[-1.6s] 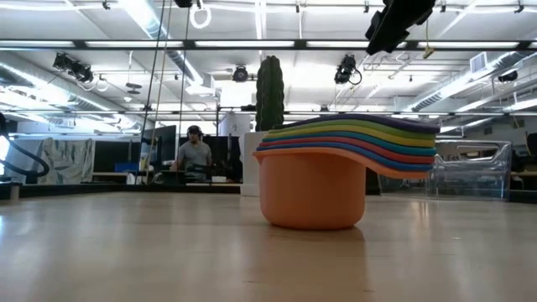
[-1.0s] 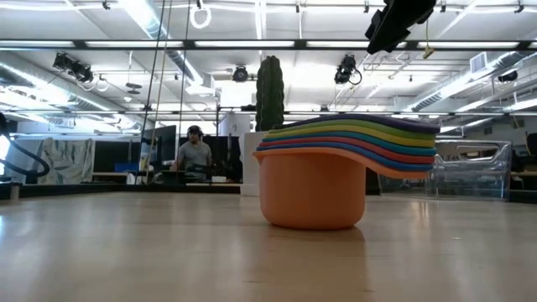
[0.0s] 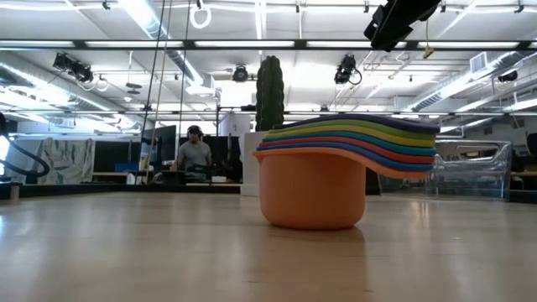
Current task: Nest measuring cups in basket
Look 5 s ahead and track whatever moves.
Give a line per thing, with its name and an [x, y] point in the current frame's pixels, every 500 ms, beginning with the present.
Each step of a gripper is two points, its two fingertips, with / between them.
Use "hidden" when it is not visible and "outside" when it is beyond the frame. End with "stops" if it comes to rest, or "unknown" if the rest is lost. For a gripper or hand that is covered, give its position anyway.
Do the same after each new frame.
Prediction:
robot's left gripper: outside [231, 35]/[244, 31] [212, 66]/[220, 68] [222, 83]/[228, 88] [230, 98]/[236, 102] [238, 102]/[246, 102] [260, 96]/[269, 94] [380, 45]/[399, 30] outside outside outside
robot's right gripper: [384, 35]/[375, 45] [389, 39]/[380, 49] [387, 39]/[379, 50] [386, 39]/[379, 50] [388, 38]/[380, 49] [388, 38]/[380, 49] [386, 44]/[378, 55] [397, 71]/[388, 80] stops

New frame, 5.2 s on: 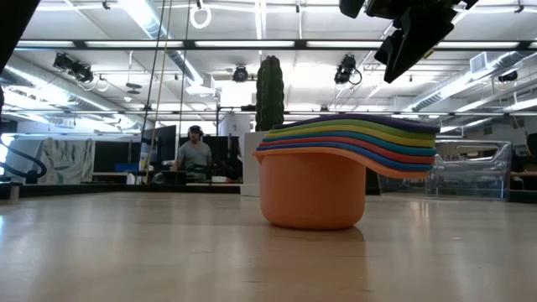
robot's left gripper: outside outside outside [193, 37]/[200, 39] [146, 35]/[151, 35] outside outside outside outside stops
robot's right gripper: [397, 72]/[388, 80] [401, 74]/[392, 83] [401, 74]/[392, 83] [395, 77]/[389, 86] [394, 77]/[389, 87] [393, 77]/[389, 87] [393, 77]/[389, 87] [393, 77]/[389, 87] [393, 77]/[389, 87] [398, 73]/[393, 84] [402, 56]/[394, 69]

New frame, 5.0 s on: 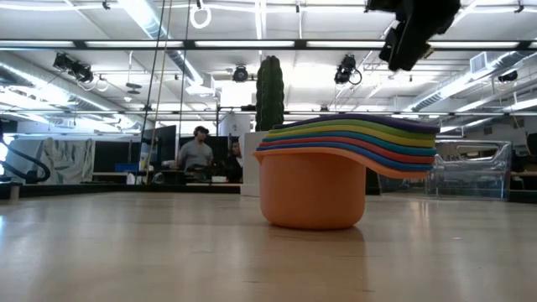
robot's right gripper: [402, 56]/[394, 69] [377, 46]/[375, 69] [386, 52]/[388, 77] [373, 63]/[381, 92] [380, 61]/[394, 95] [369, 62]/[386, 95] [355, 56]/[386, 107] [345, 67]/[408, 130] [333, 71]/[419, 143] [336, 89]/[436, 158] [329, 95]/[421, 142]

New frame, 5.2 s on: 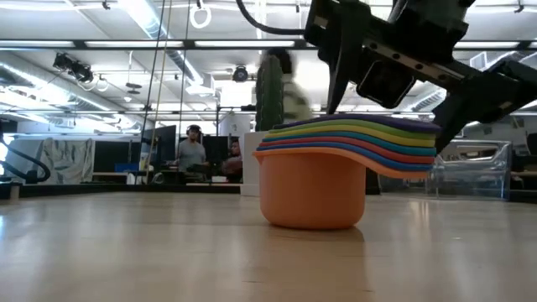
stack of colorful measuring cups: [334, 168] [343, 167] [343, 167] [343, 167] [343, 167] [340, 166] [338, 165] [339, 165] [327, 162] stops
robot's right gripper: [331, 112]/[423, 157] [326, 136]/[423, 180] [331, 144]/[428, 184] [335, 152]/[421, 187] [328, 148]/[406, 183] [331, 156]/[401, 187] [326, 158]/[396, 191] [328, 159]/[380, 186] [337, 164]/[364, 178] [333, 164]/[357, 177] [334, 164]/[357, 178]

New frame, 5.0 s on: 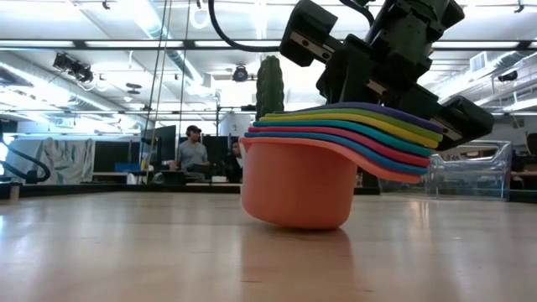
stack of colorful measuring cups: [325, 161] [323, 162] [322, 162] [310, 163] [293, 163] [292, 162] [288, 160] [278, 162] [270, 164] stops
robot's right gripper: [334, 164]/[357, 178] [328, 160]/[351, 175] [329, 159]/[352, 174] [309, 152]/[329, 168] [304, 151]/[322, 165] [303, 148]/[320, 162] [298, 150]/[313, 163] [292, 149]/[306, 162] [286, 153]/[300, 164] stops

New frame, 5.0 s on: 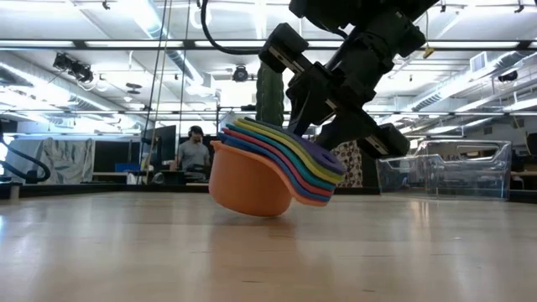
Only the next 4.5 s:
stack of colorful measuring cups: [269, 166] [279, 136] [311, 89] [333, 88] [354, 86] [376, 85] [399, 97] [420, 127] [415, 137] [425, 138]
robot's right gripper: [285, 153]/[298, 165] [288, 125]/[300, 134] [313, 80]/[322, 86] [345, 70]/[353, 73] [359, 61]/[367, 63] [375, 74]/[383, 75] [398, 87]/[406, 88] [419, 115]/[427, 116] [416, 126]/[424, 127] [427, 127]/[436, 127]

